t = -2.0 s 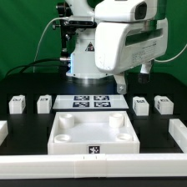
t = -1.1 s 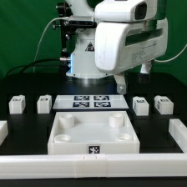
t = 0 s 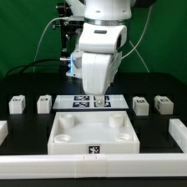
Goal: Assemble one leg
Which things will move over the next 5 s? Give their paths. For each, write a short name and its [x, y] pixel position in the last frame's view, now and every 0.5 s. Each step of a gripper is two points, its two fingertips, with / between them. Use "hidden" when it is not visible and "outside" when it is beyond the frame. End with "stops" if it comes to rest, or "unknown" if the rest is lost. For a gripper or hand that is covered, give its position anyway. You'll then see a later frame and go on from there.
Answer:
white square tabletop: [93, 133] [93, 133] [93, 133] [93, 133] [97, 134] [108, 135] [120, 136] [138, 138] [140, 139] stops
gripper: [101, 104]/[107, 92] [104, 109]/[104, 97] [100, 122]/[98, 107] [99, 120]/[98, 112] [99, 117]/[99, 115] [100, 117]/[100, 115] [122, 119]/[122, 118] [137, 122]/[137, 120] [139, 123]/[138, 119] [138, 126]/[134, 112] [129, 104]/[131, 92]

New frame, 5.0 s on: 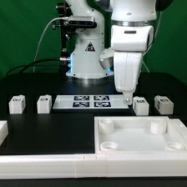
gripper: [129, 104]/[131, 92] [127, 99]/[133, 89] [119, 99]/[143, 94] [141, 97]/[166, 94] [152, 95]/[177, 91] [147, 94]/[171, 91] [154, 95]/[178, 93] [159, 99]/[183, 97] [155, 100]/[178, 98] [155, 102]/[178, 101] [153, 105]/[176, 104]

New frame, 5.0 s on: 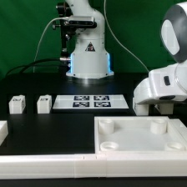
white table leg with tags: [164, 105] [164, 105] [164, 93] [163, 87] [166, 84] [170, 84] [170, 84] [169, 85] [166, 88] [164, 93] [165, 99]
gripper: [153, 105]/[176, 104] [158, 106]/[170, 105] [159, 102]/[169, 102] [157, 82]/[168, 82] [161, 87]/[173, 87] [165, 83]/[177, 82] [161, 84]/[173, 83] [161, 86]/[174, 84] [159, 90]/[171, 88] [157, 92]/[171, 90] [155, 98]/[169, 96]

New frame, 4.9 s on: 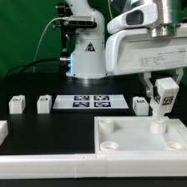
white table leg with tags: [164, 98] [167, 101] [167, 105] [169, 110] [174, 114] [177, 118] [180, 120] [179, 121] [176, 126] [176, 128] [177, 128]
gripper: [157, 95]/[171, 93] [159, 99]/[174, 97] [155, 101]/[170, 100] [159, 105]/[174, 104] [165, 109]/[180, 107] [169, 113]/[183, 112] [172, 116]/[185, 114] [171, 116]/[185, 114] [168, 119]/[182, 118] [168, 123]/[182, 122] [162, 120]/outside

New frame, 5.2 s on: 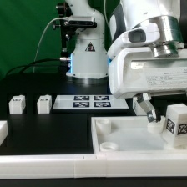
gripper: [159, 121]/outside [160, 115]/outside [162, 111]/outside [167, 112]/outside [161, 117]/outside [161, 120]/outside [170, 118]/[184, 115] [169, 117]/[185, 116] [168, 116]/[185, 117] [174, 115]/[185, 119] [175, 115]/[185, 120]

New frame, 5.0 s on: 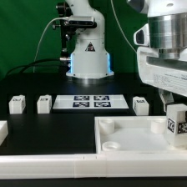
gripper: [175, 115]/[185, 120] [164, 115]/outside [161, 119]/outside [161, 122]/outside [169, 120]/[185, 117] [168, 120]/[185, 118] [170, 118]/[185, 120] [179, 116]/outside [172, 115]/outside [165, 118]/outside [162, 122]/outside

